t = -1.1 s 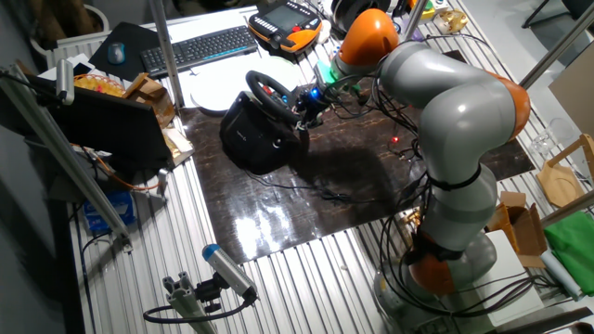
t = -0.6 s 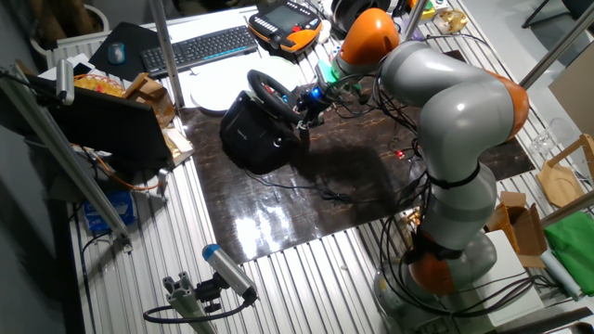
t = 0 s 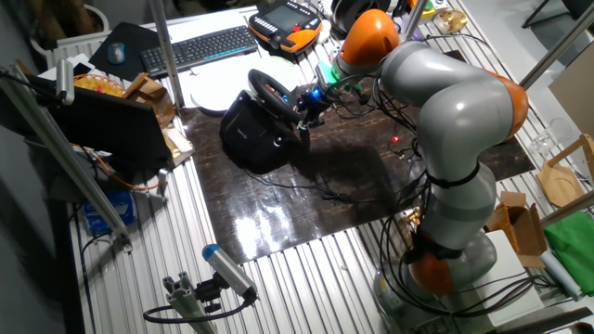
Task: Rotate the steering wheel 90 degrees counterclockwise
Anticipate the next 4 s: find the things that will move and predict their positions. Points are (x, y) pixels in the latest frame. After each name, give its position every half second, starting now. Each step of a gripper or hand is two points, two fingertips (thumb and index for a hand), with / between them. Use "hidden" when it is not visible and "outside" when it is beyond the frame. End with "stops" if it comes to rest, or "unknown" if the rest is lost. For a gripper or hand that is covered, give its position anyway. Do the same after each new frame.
human hand: outside outside outside outside outside (227, 5)/(221, 13) (229, 11)/(226, 20) (232, 19)/(232, 28) (233, 23)/(236, 33)
gripper: (294, 119)/(297, 126) (294, 118)/(297, 126) (296, 109)/(302, 126) (304, 102)/(313, 120) (313, 103)/(318, 110) (324, 106)/(324, 106) (332, 109)/(332, 109) (335, 111)/(336, 111) (338, 112)/(338, 113)

